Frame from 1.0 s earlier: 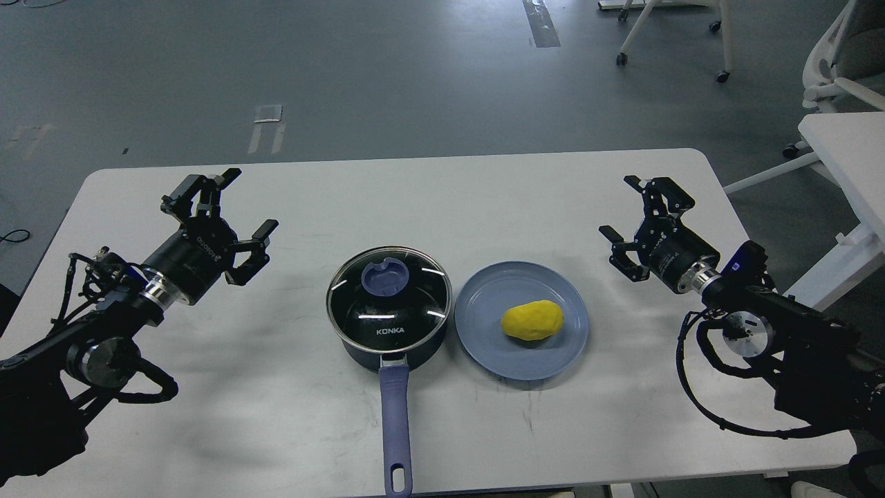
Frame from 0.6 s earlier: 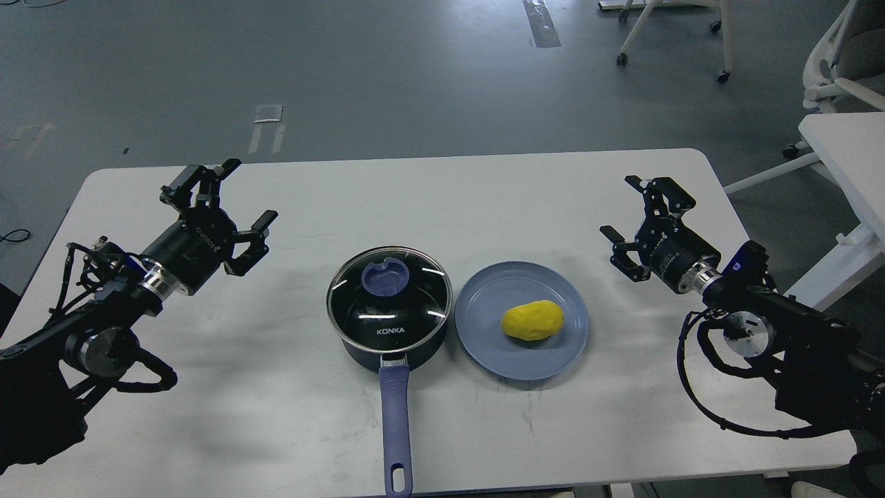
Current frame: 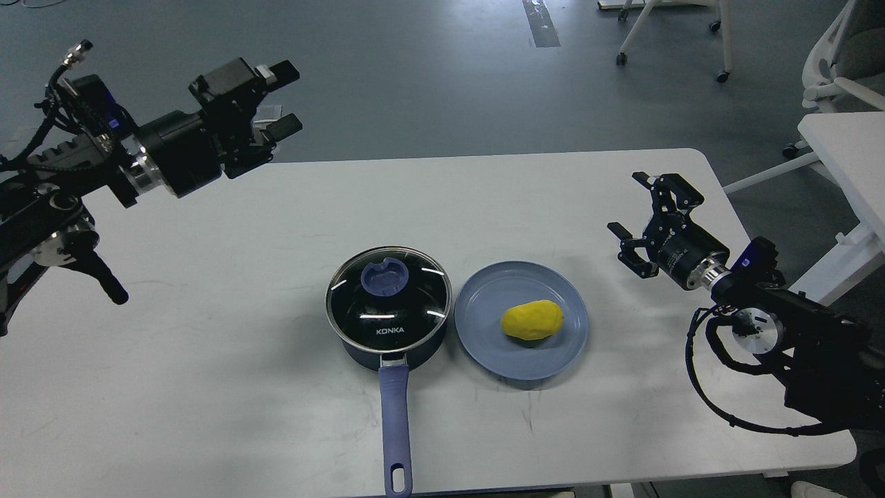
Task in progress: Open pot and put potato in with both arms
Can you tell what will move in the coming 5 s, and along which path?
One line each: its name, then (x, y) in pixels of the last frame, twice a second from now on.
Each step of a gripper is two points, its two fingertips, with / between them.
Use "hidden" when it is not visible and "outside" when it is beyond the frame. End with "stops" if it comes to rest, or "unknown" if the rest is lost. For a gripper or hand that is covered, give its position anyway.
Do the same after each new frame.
glass lid with blue knob: (389, 297) (389, 297) (389, 297) (389, 297) (389, 297) (390, 293) (324, 253) (224, 248) (197, 300) (185, 324) (185, 328)
robot's left gripper: (292, 65)/(296, 112) (404, 241)/(373, 204) (400, 293)/(373, 249) (404, 297)/(379, 254) (407, 296)/(385, 258) (406, 285)/(395, 267) (367, 235)/(355, 214) (216, 252)/(198, 233) (188, 303)/(168, 287) (194, 323)/(155, 294) (190, 227)/(145, 215)
robot's right gripper: (638, 176)/(614, 223) (640, 176)/(616, 222) (642, 177)/(617, 223) (641, 178)/(617, 224) (641, 178)/(617, 224) (641, 178)/(617, 224) (641, 178)/(617, 224) (641, 178)/(617, 224) (641, 179)/(617, 225) (641, 179)/(617, 225) (653, 154)/(629, 201)

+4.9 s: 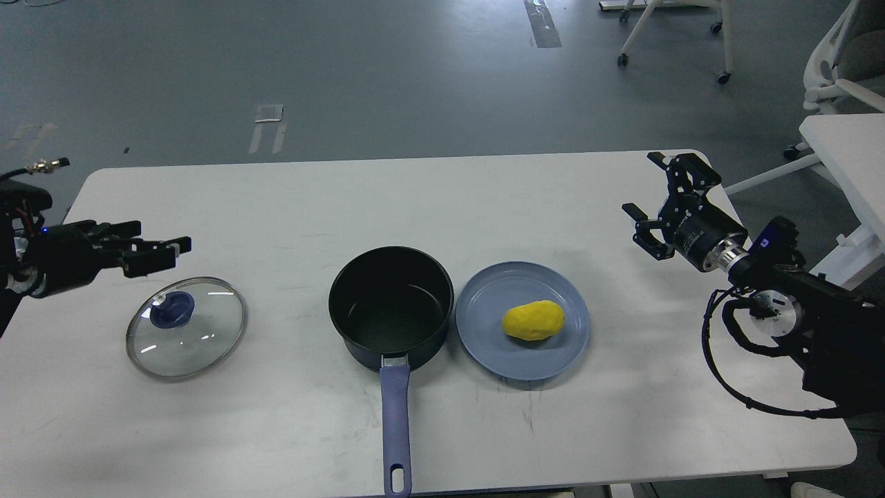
yellow potato: (532, 320) (532, 320) (532, 320) (532, 320) (532, 320) (519, 307) (485, 274) (419, 259) (397, 275) (369, 295) (380, 323)
robot's left gripper: (188, 248)/(142, 232) (208, 102)/(219, 155) (185, 120)/(215, 173) (184, 122)/(214, 174) (178, 121)/(209, 174) (177, 121)/(208, 174) (174, 117)/(206, 171) (178, 117)/(209, 170) stops
robot's right gripper: (652, 160)/(627, 207) (592, 119)/(594, 168) (532, 208)/(571, 209) (512, 321)/(539, 280) (534, 343)/(553, 295) (524, 336)/(534, 304) (518, 297)/(518, 296) (393, 282)/(395, 280) (387, 291)/(410, 273) (376, 285)/(414, 260) (446, 131)/(481, 151)

